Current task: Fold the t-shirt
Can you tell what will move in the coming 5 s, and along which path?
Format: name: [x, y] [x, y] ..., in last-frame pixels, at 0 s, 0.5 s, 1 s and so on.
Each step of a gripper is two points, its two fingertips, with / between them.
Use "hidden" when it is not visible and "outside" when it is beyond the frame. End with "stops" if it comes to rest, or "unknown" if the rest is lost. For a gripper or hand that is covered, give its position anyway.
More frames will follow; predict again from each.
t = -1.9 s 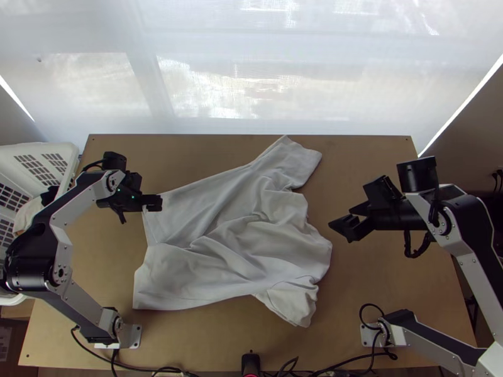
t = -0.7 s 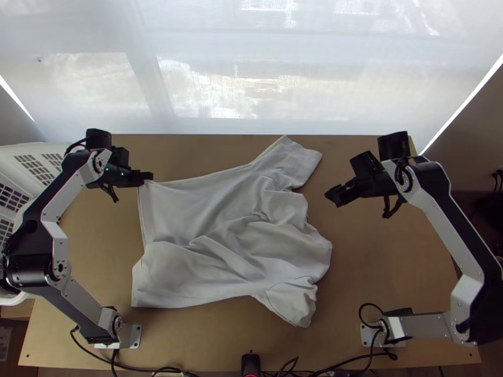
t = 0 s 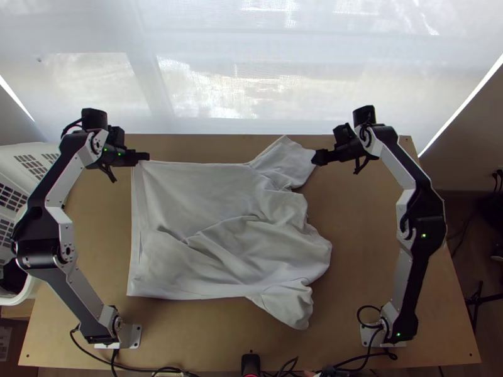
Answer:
white t-shirt: [230, 227] [229, 225] [229, 224] [227, 221] [224, 213] [221, 206] [217, 197] [213, 187] [216, 191] [218, 197] [219, 205]
robot's left gripper: [138, 161]/[138, 161] [138, 154]/[138, 154] [137, 152]/[137, 152] [134, 146]/[134, 146] [131, 140]/[131, 140] [128, 130]/[128, 130] [109, 116]/[109, 116] [107, 109]/[107, 109] [114, 122]/[114, 122] [121, 136]/[121, 136] [122, 148]/[122, 148]
robot's right gripper: [309, 159]/[328, 155] [303, 155]/[321, 154] [309, 158]/[311, 157] [319, 137]/[320, 137] [324, 111]/[325, 111] [314, 100]/[315, 99] [308, 79]/[308, 79] [313, 64]/[314, 63] [317, 78]/[318, 77] [315, 97]/[316, 97] [310, 114]/[311, 113]

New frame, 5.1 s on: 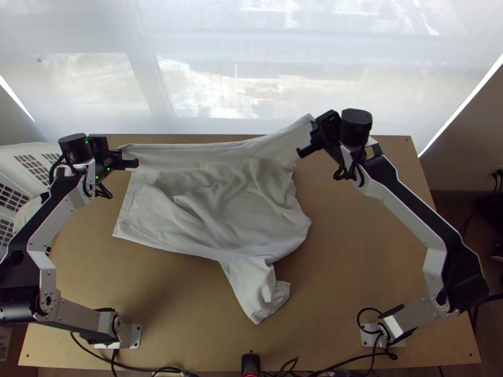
white t-shirt: [219, 207] [221, 213] [222, 218] stops
robot's left gripper: [122, 151]/[122, 151] [125, 161]/[125, 161] [128, 170]/[128, 170] [135, 184]/[135, 184] [126, 190]/[146, 192] [113, 207]/[137, 209] [115, 228]/[137, 230] [125, 230]/[132, 231] [126, 227]/[126, 227] stops
robot's right gripper: [309, 118]/[310, 118] [302, 147]/[302, 146] [297, 167]/[297, 167] [296, 186]/[296, 185] [289, 197]/[308, 180] [299, 190]/[323, 173] [310, 191]/[335, 174] [316, 196]/[342, 180] [303, 228]/[325, 206] [299, 281]/[312, 253] [285, 293]/[294, 264]

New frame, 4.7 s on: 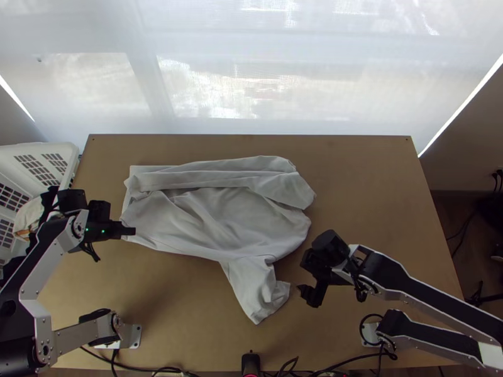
robot's left gripper: [126, 230]/[126, 230] [125, 229]/[125, 229] [124, 224]/[124, 224] [122, 223]/[122, 223] [121, 223]/[121, 223] [123, 225]/[123, 225] [123, 225]/[123, 225] [122, 223]/[122, 223] [119, 222]/[119, 222] [119, 231]/[119, 231] [119, 243]/[119, 243]
robot's right gripper: [294, 289]/[305, 260] [281, 294]/[290, 265] [279, 294]/[285, 273] [284, 286]/[285, 285] [291, 279]/[291, 277] [284, 295]/[290, 271] [277, 294]/[281, 273] [281, 286]/[281, 285] [299, 267]/[299, 267] [312, 256]/[312, 256] [327, 270]/[327, 270]

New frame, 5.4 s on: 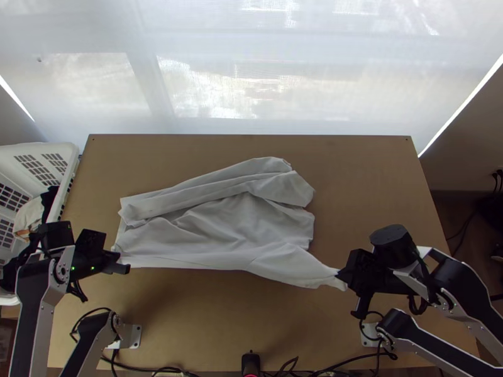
white t-shirt: [228, 224] [229, 226] [229, 227] [227, 221] [226, 213] [225, 207] [224, 202] [224, 197] stops
robot's left gripper: [120, 256]/[120, 256] [118, 262]/[118, 262] [118, 252]/[118, 252] [119, 232]/[119, 232] [118, 227]/[118, 227] [115, 220]/[115, 220] [110, 218]/[110, 218] [109, 212]/[109, 212] [116, 203]/[116, 203] [123, 201]/[123, 201] [126, 198]/[132, 198]
robot's right gripper: [335, 277]/[335, 277] [337, 282]/[337, 282] [333, 293]/[333, 293] [311, 270]/[311, 270] [303, 219]/[303, 219] [298, 181]/[298, 181] [288, 160]/[288, 160] [286, 144]/[286, 144] [284, 138]/[284, 138] [284, 153]/[284, 153] [276, 165]/[290, 151]

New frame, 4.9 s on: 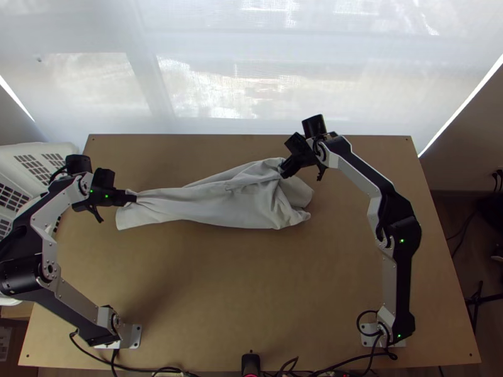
white t-shirt: [226, 199] [225, 199] [225, 199] [225, 199] [226, 198] [220, 198] [210, 197] [200, 197] [210, 194] [220, 193] [225, 191]
robot's left gripper: [128, 199]/[130, 200] [115, 202]/[132, 202] [113, 217]/[132, 216] [121, 215]/[140, 214] [136, 213]/[140, 213] [132, 210]/[133, 210] [112, 205]/[112, 205] [111, 183]/[111, 183] [149, 165]/[149, 165] [184, 161]/[185, 161] [198, 156]/[198, 157]
robot's right gripper: [278, 165]/[288, 155] [277, 147]/[296, 129] [273, 153]/[293, 132] [260, 194]/[275, 170] [259, 202]/[274, 178] [263, 197]/[278, 174] [262, 195]/[277, 172] [262, 194]/[278, 171] [268, 191]/[285, 168] [264, 201]/[279, 178] [245, 213]/[258, 191]

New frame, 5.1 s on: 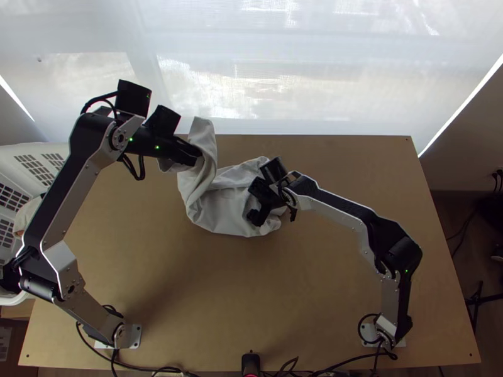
white t-shirt: [226, 191] [232, 190] [237, 193] [240, 198] [243, 199] stops
robot's left gripper: [201, 155]/[202, 155] [223, 156]/[223, 156] [239, 166]/[240, 166] [262, 184]/[262, 185] [249, 169]/[264, 184] [189, 162]/[204, 174] [180, 176]/[195, 186] [189, 180]/[203, 190] [200, 185]/[214, 194] [211, 185]/[225, 194] [216, 195]/[229, 203]
robot's right gripper: [244, 215]/[256, 194] [248, 209]/[261, 188] [292, 170]/[313, 150] [310, 168]/[333, 147] [312, 171]/[335, 151] [270, 186]/[288, 162] [228, 207]/[241, 180] [243, 197]/[256, 175] [257, 179]/[271, 162] [263, 168]/[280, 151] [256, 192]/[272, 174]

